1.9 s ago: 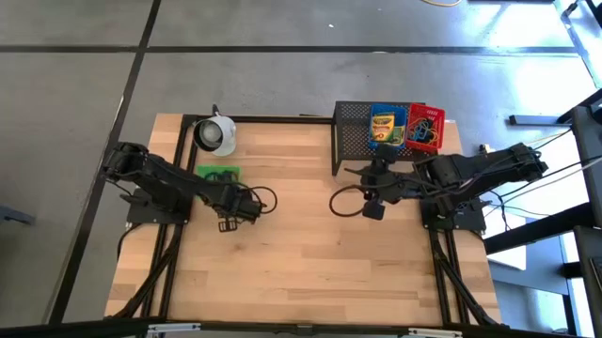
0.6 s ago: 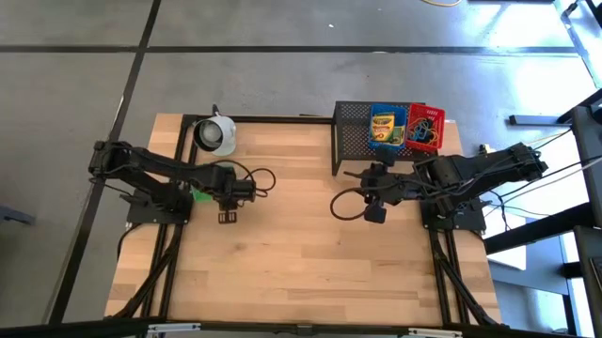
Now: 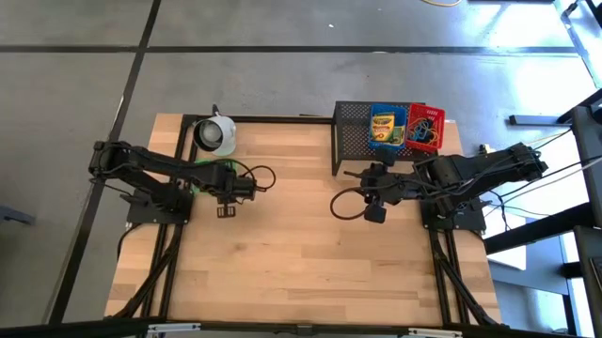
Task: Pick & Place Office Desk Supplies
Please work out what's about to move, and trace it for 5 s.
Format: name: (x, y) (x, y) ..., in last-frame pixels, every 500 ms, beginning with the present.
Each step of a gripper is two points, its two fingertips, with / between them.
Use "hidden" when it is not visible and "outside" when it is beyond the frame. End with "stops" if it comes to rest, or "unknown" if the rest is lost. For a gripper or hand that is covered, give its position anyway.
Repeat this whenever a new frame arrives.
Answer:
green plastic basket with supplies: (214, 178) (214, 175) (215, 176) (248, 180) (277, 191) (305, 204) stops
robot's left gripper: (230, 187)/(230, 193) (230, 183)/(231, 190) (235, 185)/(235, 190) (257, 194)/(257, 194) (300, 216)/(300, 216) (309, 229)/(309, 229) (306, 219)/(303, 224) (274, 204)/(275, 210) (268, 199)/(270, 205) stops
robot's right gripper: (353, 189)/(356, 177) (353, 189)/(356, 177) (353, 189)/(356, 177) (353, 192)/(356, 180) (354, 206)/(356, 194) (351, 219)/(353, 207) (350, 223)/(351, 211) (331, 227)/(328, 216) (321, 223)/(316, 213) (321, 220)/(317, 212) (322, 218)/(322, 218)

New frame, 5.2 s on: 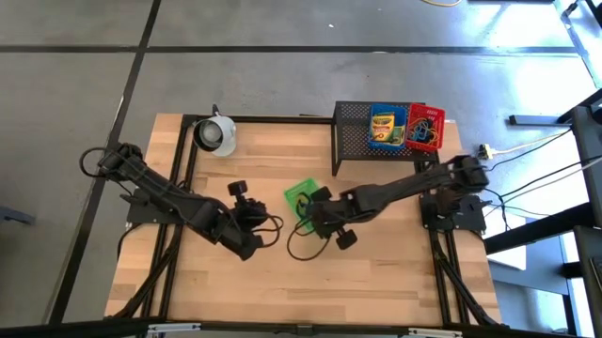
green plastic basket with supplies: (309, 202) (327, 159) (346, 132) (351, 131) stops
robot's left gripper: (265, 205)/(265, 207) (264, 203)/(264, 203) (264, 200)/(264, 201) (264, 199)/(264, 200) (264, 199)/(264, 200) (264, 199)/(264, 200) (264, 200)/(264, 200) (268, 212)/(268, 212) (260, 211)/(260, 211) (246, 205)/(246, 205) (240, 217)/(240, 217)
robot's right gripper: (322, 222)/(321, 222) (333, 177)/(333, 177) (351, 155)/(351, 155) (357, 151)/(357, 151) (356, 153)/(356, 152) (356, 152)/(357, 142) (356, 139)/(360, 127) (365, 160)/(369, 149) (374, 177)/(377, 164) (381, 200)/(382, 188) (377, 212)/(376, 201)

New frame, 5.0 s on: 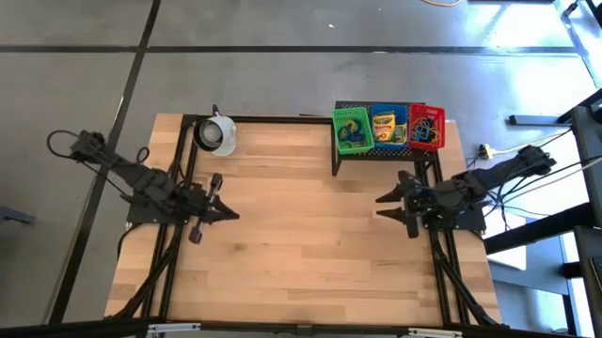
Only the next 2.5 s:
robot's left gripper: (240, 217)/(240, 217) (244, 204)/(244, 205) stops
robot's right gripper: (377, 212)/(376, 201) (374, 221)/(372, 211) stops

